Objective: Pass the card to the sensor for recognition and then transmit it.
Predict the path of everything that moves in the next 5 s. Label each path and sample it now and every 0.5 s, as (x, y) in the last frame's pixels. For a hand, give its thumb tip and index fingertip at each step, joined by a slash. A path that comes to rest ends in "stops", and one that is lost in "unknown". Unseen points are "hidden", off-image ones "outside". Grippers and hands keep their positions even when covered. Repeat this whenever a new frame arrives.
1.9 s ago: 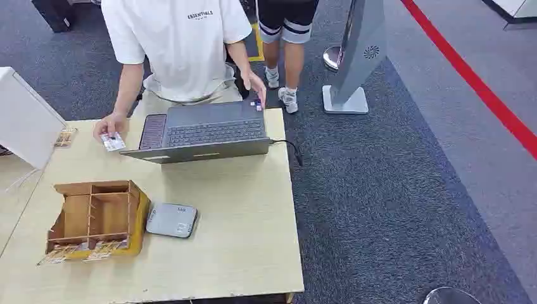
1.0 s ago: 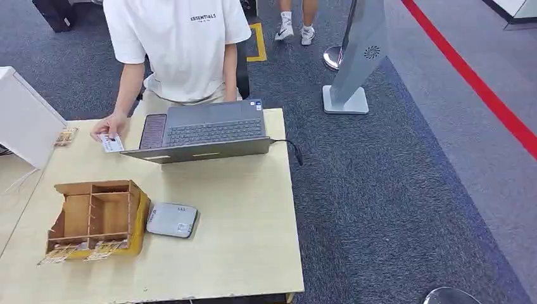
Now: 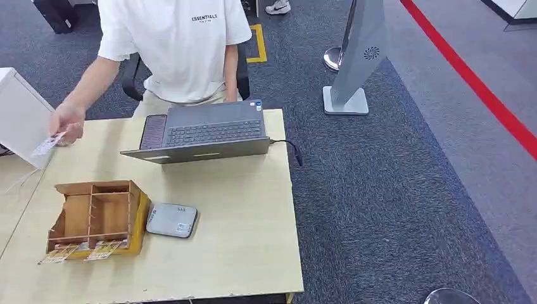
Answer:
white ID card: (48, 144) (14, 138) (16, 138) (11, 117) (5, 134) (26, 150) (44, 166) hidden hidden hidden hidden
robot hand: outside outside outside outside (8, 155)/(0, 126) (34, 159)/(1, 122) (53, 168)/(10, 125) (54, 170)/(25, 136) (52, 167)/(40, 149) (69, 169)/(67, 161) (114, 179)/(112, 172)
human hand on the left: (52, 136)/(59, 142) (12, 134)/(16, 139) (17, 132)/(22, 137) (7, 113)/(15, 117) (2, 122)/(13, 125) (20, 137)/(34, 139) (41, 157)/(54, 157) (56, 159)/(63, 158) (75, 149)/(74, 150) (99, 138)/(94, 142) (132, 124)/(129, 135)

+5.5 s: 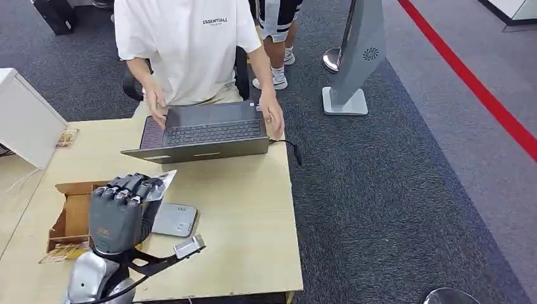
white ID card: (159, 186) (166, 202) (168, 212) (166, 216) (168, 214) (166, 213) (157, 193) (142, 166) (133, 155) (78, 115) (72, 111)
black cabled device: (299, 156) (299, 156) (299, 155) (305, 147) (317, 127) (314, 135) (305, 148) (300, 153) stops
robot hand: (159, 190)/(157, 182) (166, 204)/(164, 197) (166, 211)/(162, 203) (162, 213)/(158, 205) (168, 216)/(166, 209) (169, 216)/(167, 209) (157, 197)/(157, 188) (141, 172)/(141, 162) (132, 160)/(132, 150) (78, 119)/(75, 110) (69, 115)/(65, 104)
human hand on the left: (164, 110)/(164, 128) (184, 111)/(182, 120) (192, 111)/(189, 118) (192, 111)/(189, 118) (193, 111)/(189, 118) (193, 111)/(190, 118) (159, 114)/(154, 123) (149, 111)/(147, 121) (147, 105)/(136, 116) (73, 95)/(81, 105) (68, 102)/(76, 112)
human hand on the right: (267, 122)/(276, 138) (265, 124)/(274, 141) (283, 137)/(285, 151) (315, 146)/(303, 154) (327, 125)/(312, 136) (322, 131)/(310, 143) (296, 122)/(295, 133) (269, 112)/(284, 125) (264, 111)/(285, 127) stops

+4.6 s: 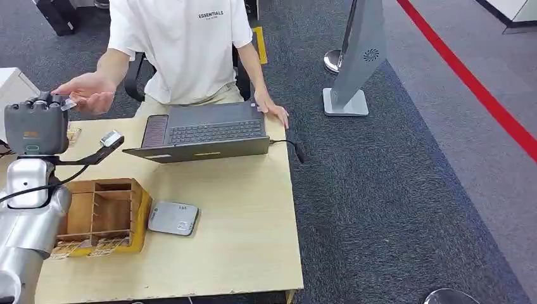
white ID card: (64, 106) (74, 113) (102, 124) (107, 133) (113, 141) stops
robot hand: (65, 109)/(61, 100) (71, 116)/(66, 105) (93, 131)/(82, 82) (118, 158)/(105, 118) (142, 186)/(127, 154) (160, 236)/(157, 200) (165, 275)/(173, 234) (165, 286)/(176, 244) (162, 289)/(171, 246) (143, 301)/(149, 257) (126, 291)/(126, 247)
human hand on the left: (55, 92)/(70, 102) (71, 104)/(77, 114) (88, 118)/(98, 129) (96, 130)/(93, 140) (103, 142)/(87, 151) (137, 149)/(128, 161) (152, 144)/(150, 162) (149, 134)/(153, 160) (122, 137)/(120, 148) (122, 139)/(112, 148) (121, 139)/(113, 148)
human hand on the right: (264, 112)/(285, 127) (263, 111)/(284, 127) (266, 111)/(287, 127) (263, 105)/(277, 118) (260, 99)/(267, 109) (257, 100)/(263, 106) (256, 101)/(262, 104) (254, 99)/(261, 102) (254, 99)/(261, 102) (254, 99)/(261, 102) (263, 106)/(270, 111)

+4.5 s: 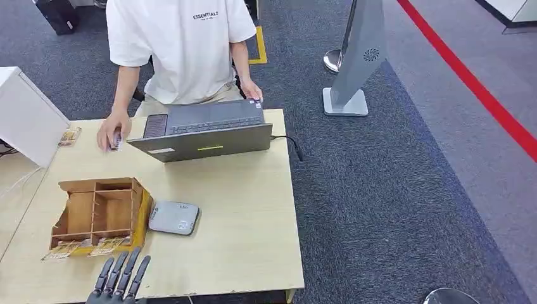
black cabled device: (298, 151) (298, 151) (298, 151) (298, 151) (297, 153) (306, 128) (310, 118) stops
robot hand: (143, 301)/(149, 257) (126, 291)/(126, 247) (109, 280)/(103, 237) (91, 270)/(81, 228) (93, 272)/(81, 230) (96, 271)/(87, 229) (98, 268)/(90, 227) (101, 264)/(91, 224) stops
human hand on the right: (254, 99)/(261, 102) (263, 106)/(270, 111) (272, 112)/(279, 120) (280, 118)/(288, 129) (303, 150)/(299, 159) (306, 125)/(304, 135) (311, 113)/(307, 126) (315, 112)/(309, 126) (318, 112)/(309, 127) stops

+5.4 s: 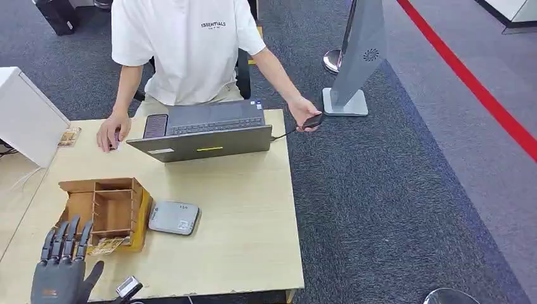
robot hand: (101, 262)/(90, 222) (91, 257)/(77, 217) (90, 257)/(76, 216) (91, 257)/(78, 217) (93, 257)/(81, 218) (96, 257)/(85, 218) (105, 256)/(96, 217) (109, 253)/(102, 224) (109, 250)/(104, 233) (110, 244)/(104, 239) (108, 241)/(101, 236)

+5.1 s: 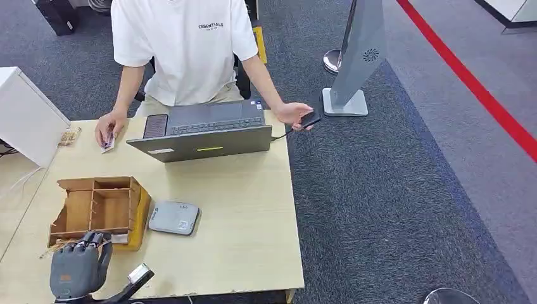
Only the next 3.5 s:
yellow patterned card: (101, 244) (102, 242) (106, 237) (110, 210) (104, 158) (93, 107) (96, 109) (113, 138)
robot hand: (107, 241)/(101, 236) (108, 239)/(101, 234) (113, 236)/(106, 230) (118, 212)/(113, 204) (110, 162)/(107, 155) (97, 109)/(95, 100) (96, 110)/(91, 94) (102, 129)/(91, 88)
human hand on the left: (114, 136)/(106, 144) (119, 139)/(111, 147) (119, 139)/(112, 148) (120, 139)/(113, 148) (120, 137)/(114, 148) (113, 123)/(111, 142) (99, 106)/(101, 115) (111, 131)/(117, 135)

